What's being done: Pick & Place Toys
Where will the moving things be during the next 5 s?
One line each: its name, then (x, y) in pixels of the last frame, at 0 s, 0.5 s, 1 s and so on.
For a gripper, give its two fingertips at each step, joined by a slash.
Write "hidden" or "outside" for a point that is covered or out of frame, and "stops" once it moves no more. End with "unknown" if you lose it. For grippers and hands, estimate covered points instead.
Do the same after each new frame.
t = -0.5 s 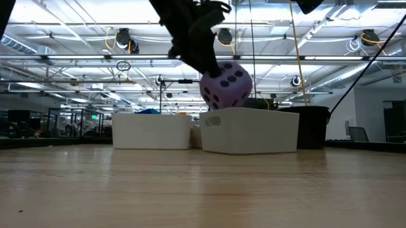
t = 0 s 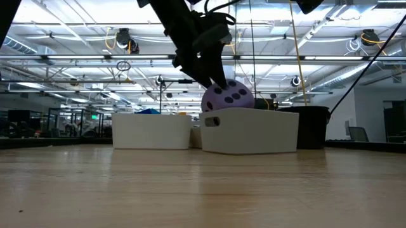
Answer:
purple plush die: (228, 104) (230, 113) (232, 122) (230, 129) stops
robot's left gripper: (213, 88)/(225, 86) (215, 67)/(233, 59) (218, 97)/(234, 86) (206, 33)/(216, 8) outside (121, 39)/(103, 10) (111, 68)/(91, 48) stops
robot's right gripper: outside outside outside outside outside (327, 36)/(319, 44) (338, 29)/(326, 38) (335, 51)/(323, 58) (335, 57)/(323, 64) stops

